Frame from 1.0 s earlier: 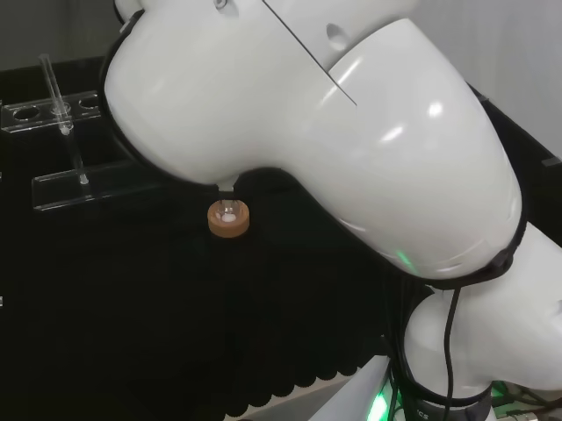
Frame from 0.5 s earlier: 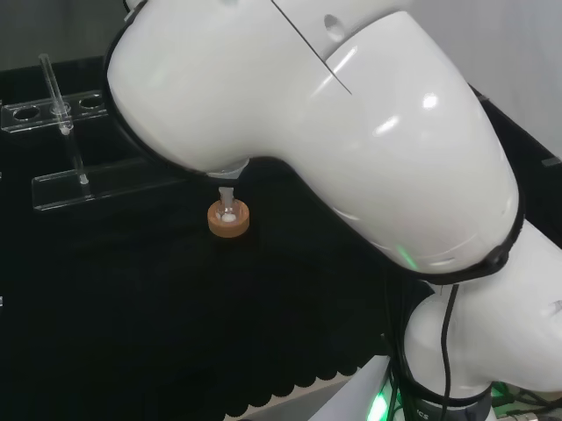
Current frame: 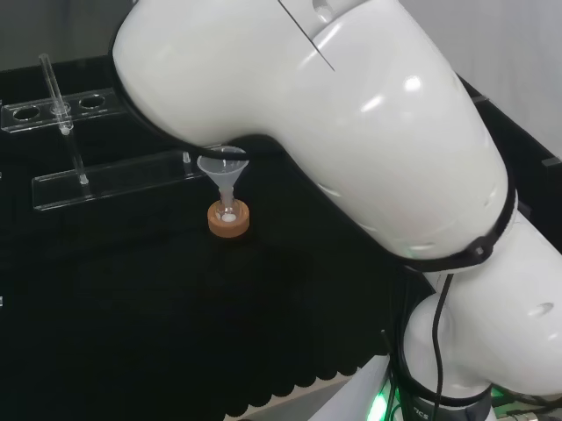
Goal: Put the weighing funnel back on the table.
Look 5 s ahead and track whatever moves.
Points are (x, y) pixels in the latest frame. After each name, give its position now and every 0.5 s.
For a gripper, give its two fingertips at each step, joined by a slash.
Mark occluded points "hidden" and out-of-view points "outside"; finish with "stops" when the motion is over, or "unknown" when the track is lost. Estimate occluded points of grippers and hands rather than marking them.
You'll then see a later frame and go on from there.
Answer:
robot gripper: outside outside (214, 118)/(251, 143) (213, 128)/(250, 153) (211, 139)/(248, 163) (210, 147)/(247, 170) (208, 153)/(245, 175) (206, 160)/(243, 180) (208, 165)/(241, 185) (212, 171)/(238, 186) (217, 174)/(235, 185)

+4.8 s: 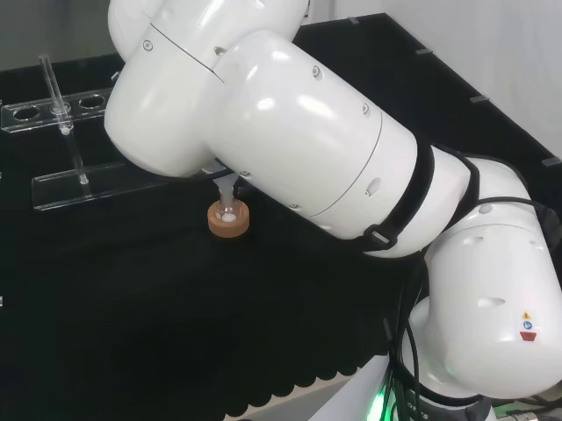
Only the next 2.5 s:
robot gripper: (216, 174)/(235, 185) (218, 175)/(234, 185) (218, 175)/(234, 184) (217, 169)/(233, 179) (216, 161)/(233, 171) (217, 145)/(234, 155)

